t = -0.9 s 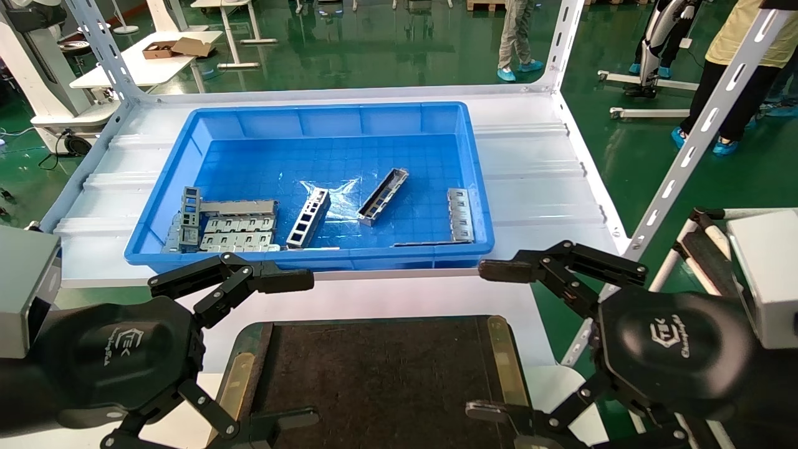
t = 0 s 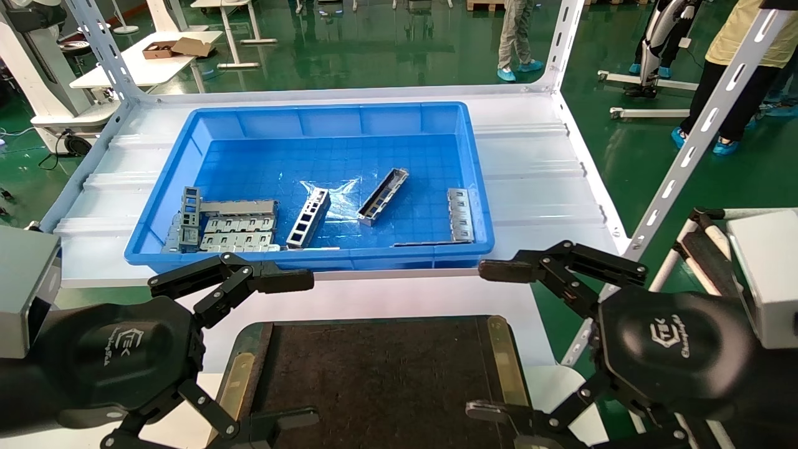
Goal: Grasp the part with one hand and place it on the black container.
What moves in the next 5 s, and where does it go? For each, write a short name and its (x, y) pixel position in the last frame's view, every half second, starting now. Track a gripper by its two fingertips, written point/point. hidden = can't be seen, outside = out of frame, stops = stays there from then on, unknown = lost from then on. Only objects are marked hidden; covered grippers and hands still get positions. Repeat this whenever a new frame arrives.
grey metal bracket: (383, 196) (383, 196) (383, 196) (383, 196) (383, 196) (383, 196) (387, 180) (393, 150) (418, 139) (439, 274) (417, 385)
robot's left gripper: (297, 404)/(296, 294) (319, 344)/(308, 260) (374, 229)/(350, 178) (405, 189)/(376, 153) (400, 206)/(370, 174) (390, 211)/(363, 184) (384, 211)/(367, 195) (380, 179)/(371, 172) (416, 162)/(408, 153) (419, 282)/(416, 268) (398, 408)/(393, 396)
robot's right gripper: (479, 410)/(479, 268) (479, 410)/(479, 268) (479, 410)/(479, 268) (479, 410)/(479, 268) (478, 409)/(478, 268) (470, 397)/(472, 275) (456, 363)/(458, 299) (451, 339)/(452, 319) stops

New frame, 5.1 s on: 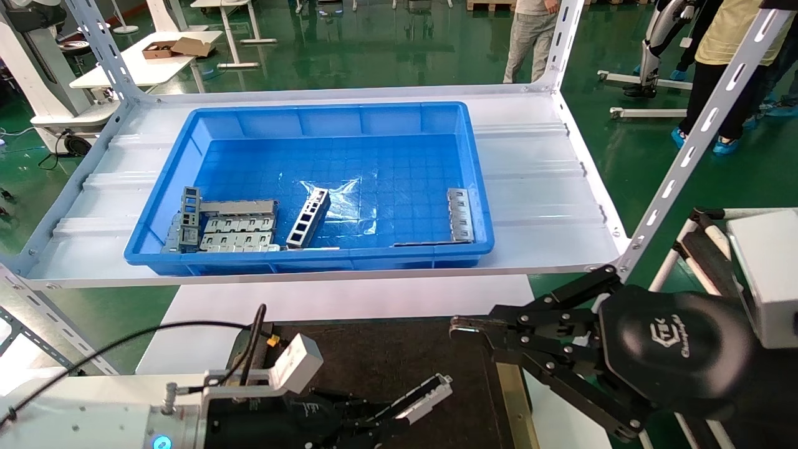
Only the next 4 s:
grey metal bracket: (411, 405) (400, 380) (388, 366) (374, 363) (370, 366) (373, 371) stops
robot's left gripper: (397, 414)/(391, 403) (394, 394)/(385, 389) (386, 379)/(377, 378) (374, 372)/(366, 373) (371, 375)/(362, 376) (372, 378)/(363, 380) (379, 370)/(363, 372) (381, 389)/(353, 377) (373, 412)/(347, 378)
robot's right gripper: (451, 332)/(451, 325) (451, 332)/(451, 325) (451, 332)/(451, 325) (451, 332)/(451, 325) (451, 332)/(451, 325) (451, 334)/(451, 324) (453, 351)/(454, 309) (463, 384)/(465, 284) (476, 406)/(476, 270)

